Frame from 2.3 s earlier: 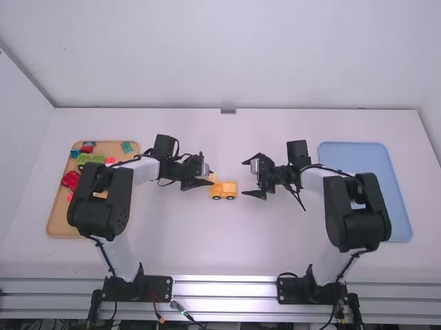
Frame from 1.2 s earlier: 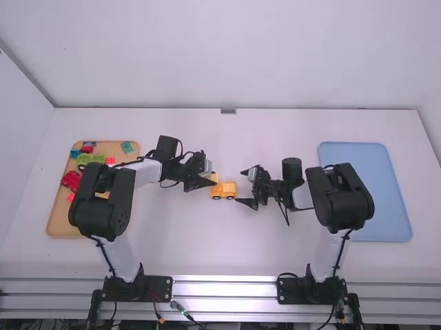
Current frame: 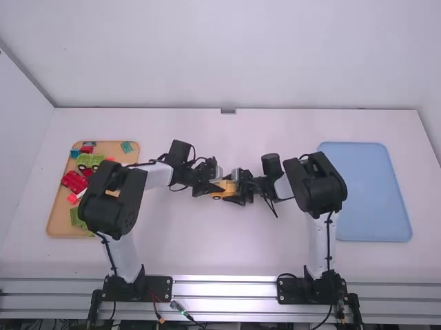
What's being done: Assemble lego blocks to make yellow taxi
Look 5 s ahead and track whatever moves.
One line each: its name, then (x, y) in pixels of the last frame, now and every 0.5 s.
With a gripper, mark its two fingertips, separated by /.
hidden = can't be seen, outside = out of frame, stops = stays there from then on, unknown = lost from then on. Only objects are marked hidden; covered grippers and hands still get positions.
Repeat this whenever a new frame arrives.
robot's left gripper: (223, 182)/(224, 189) (220, 181)/(221, 188) (223, 185)/(223, 192) (218, 182)/(219, 189) (221, 184)/(221, 192) (223, 183)/(223, 195) (222, 175)/(223, 199) (220, 176)/(221, 197) (220, 181)/(220, 194) (220, 183)/(220, 191) (221, 182)/(220, 190)

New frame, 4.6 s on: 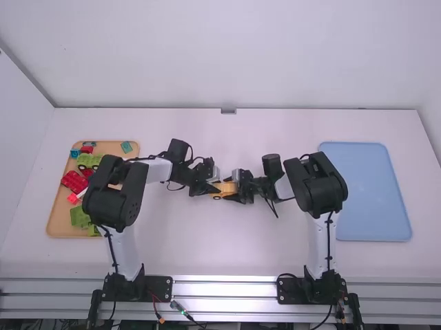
robot's left gripper: (220, 183)/(220, 191) (221, 182)/(220, 190) (221, 176)/(221, 200) (221, 180)/(221, 180) (219, 185)/(219, 185) (219, 186)/(219, 186) (220, 183)/(220, 183) (219, 188)/(219, 188) (219, 187)/(219, 187) (219, 188)/(219, 188) (201, 165)/(201, 170)

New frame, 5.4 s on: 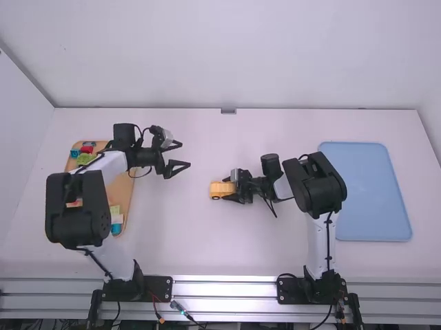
orange-yellow lego brick: (104, 201) (104, 201) (104, 201) (104, 201) (104, 201) (104, 201) (105, 198) (106, 193) (108, 188) (136, 177) (178, 182)
robot's left gripper: (182, 145)/(190, 164) (175, 146)/(186, 163) (176, 151)/(186, 166) (129, 176)/(150, 165) (95, 193)/(119, 178) (94, 202)/(111, 189) (100, 202)/(114, 192) (105, 203)/(112, 197) (102, 193)/(107, 188) (135, 177)/(139, 171) (176, 185)/(178, 178)
robot's right gripper: (223, 196)/(223, 182) (223, 202)/(224, 178) (229, 197)/(235, 172) (236, 183)/(245, 158) stops

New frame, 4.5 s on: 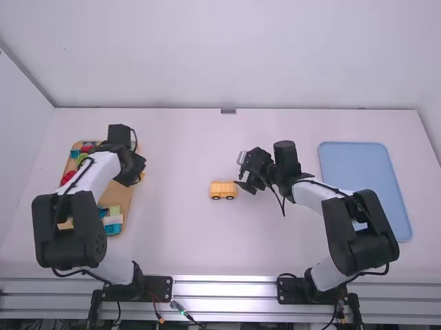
orange-yellow lego brick: (136, 177) (178, 182) (187, 187) (188, 192) stops
robot's left gripper: (135, 177)/(139, 171) (176, 185)/(178, 178) (186, 190)/(187, 183) (188, 194)/(189, 188) (188, 203)/(190, 177) (175, 169)/(196, 153) (176, 148)/(196, 165) (186, 159)/(186, 186) (193, 173)/(192, 200) (191, 176)/(189, 200) (189, 183)/(188, 201)
robot's right gripper: (235, 181)/(244, 155) (237, 182)/(246, 157) (238, 182)/(247, 157) (238, 182)/(247, 157) (238, 182)/(247, 157) (238, 182)/(247, 157) (238, 182)/(247, 157) (235, 188)/(241, 162) (231, 198)/(233, 170) (227, 197)/(230, 171) (227, 198)/(231, 172)

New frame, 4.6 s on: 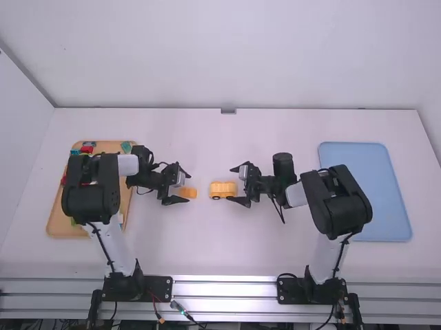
orange-yellow lego brick: (188, 193) (188, 193) (188, 193) (188, 193) (188, 191) (186, 180) (203, 179) (215, 178) (220, 181) (219, 182) (219, 185)
robot's left gripper: (191, 178)/(189, 200) (188, 183)/(187, 200) (189, 185)/(188, 200) (190, 190)/(189, 200) (189, 190)/(188, 197) (187, 177)/(187, 184) (202, 175)/(201, 182) (215, 175)/(214, 182) (220, 177)/(220, 184) (220, 179)/(220, 185) (220, 182)/(220, 188)
robot's right gripper: (227, 197)/(230, 171) (227, 198)/(231, 172) (227, 196)/(230, 170) (227, 196)/(230, 170) (227, 196)/(230, 170) (227, 197)/(230, 170) (229, 198)/(233, 172) (230, 198)/(231, 173) (225, 200)/(225, 175) (221, 198)/(222, 179) (220, 198)/(221, 179)

